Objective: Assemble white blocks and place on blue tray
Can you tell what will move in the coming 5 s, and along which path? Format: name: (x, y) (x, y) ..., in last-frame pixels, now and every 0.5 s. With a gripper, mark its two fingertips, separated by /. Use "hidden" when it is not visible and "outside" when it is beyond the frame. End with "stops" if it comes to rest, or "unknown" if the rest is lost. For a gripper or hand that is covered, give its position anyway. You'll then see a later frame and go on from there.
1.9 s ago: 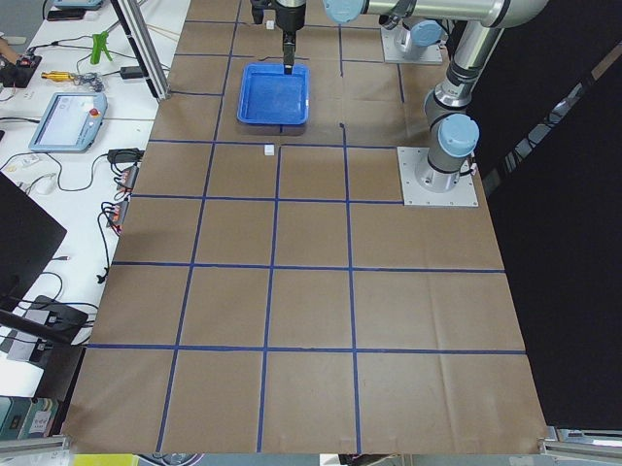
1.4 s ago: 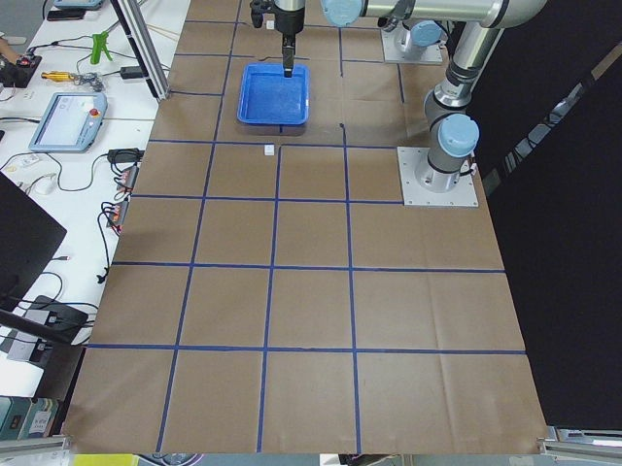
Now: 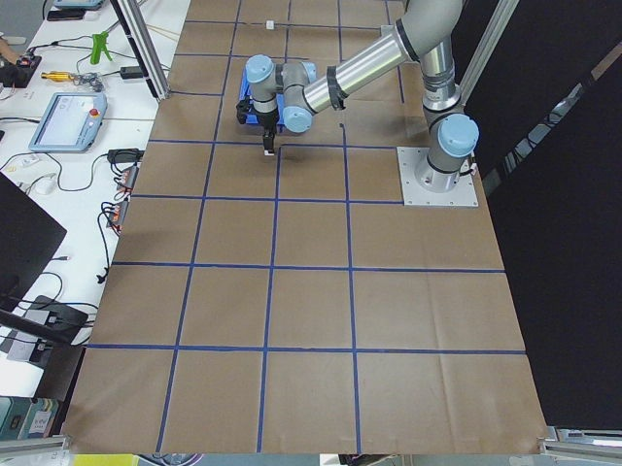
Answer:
white block: (269, 149) (268, 148) (268, 147) (270, 134) (274, 112) (278, 94) (281, 96) stops
robot's left gripper: (272, 152)/(274, 134) (270, 157)/(273, 139) (268, 154)/(269, 146) (261, 136)/(265, 130) (268, 102)/(275, 98) (274, 96)/(283, 96) (276, 99)/(284, 100) (281, 98)/(289, 99) (278, 97)/(293, 98) (277, 73)/(300, 74) (290, 42)/(316, 39)
robot's right gripper: outside outside outside outside (283, 2)/(264, 2) (283, 14)/(264, 14) (284, 19)/(265, 20) (284, 21)/(266, 21) (280, 23)/(270, 23) (277, 20)/(270, 20) (273, 10)/(266, 10)

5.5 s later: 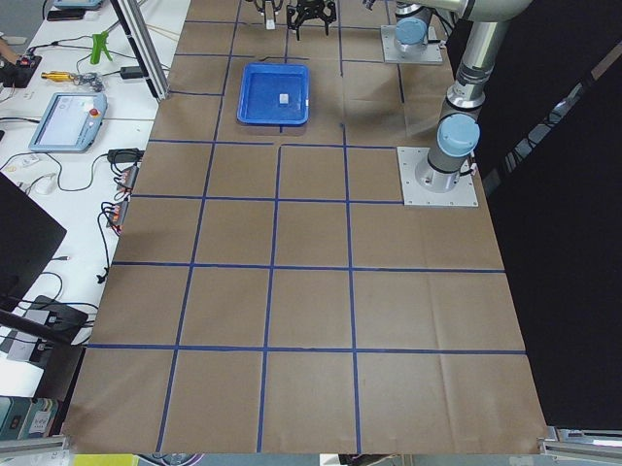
white block: (270, 24) (273, 49) (276, 74) (279, 86) (283, 92) stops
robot's left gripper: (299, 40)/(325, 35) (296, 54)/(315, 40) (296, 57)/(302, 39) (300, 58)/(300, 39) stops
robot's right gripper: (277, 22)/(269, 22) (279, 49)/(271, 49) (283, 73)/(275, 72) (286, 85)/(278, 85) (290, 91)/(282, 91) (291, 92)/(283, 92) (291, 92)/(283, 92) (295, 90)/(278, 89) (294, 85)/(274, 82) (296, 72)/(277, 67) (300, 50)/(286, 42)

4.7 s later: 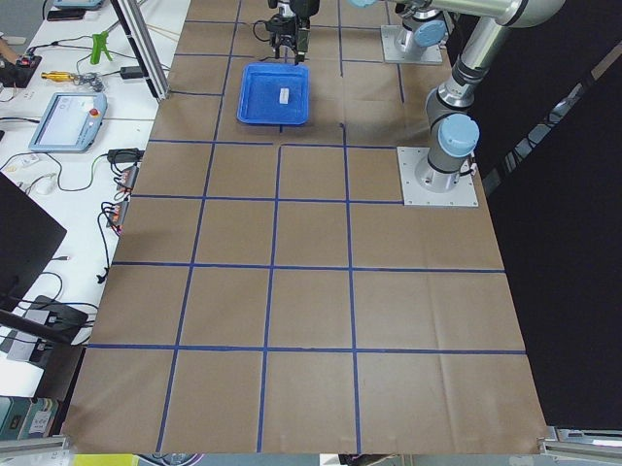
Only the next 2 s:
robot's right gripper: (298, 66)/(281, 60) (300, 41)/(290, 31) (306, 12)/outside outside outside

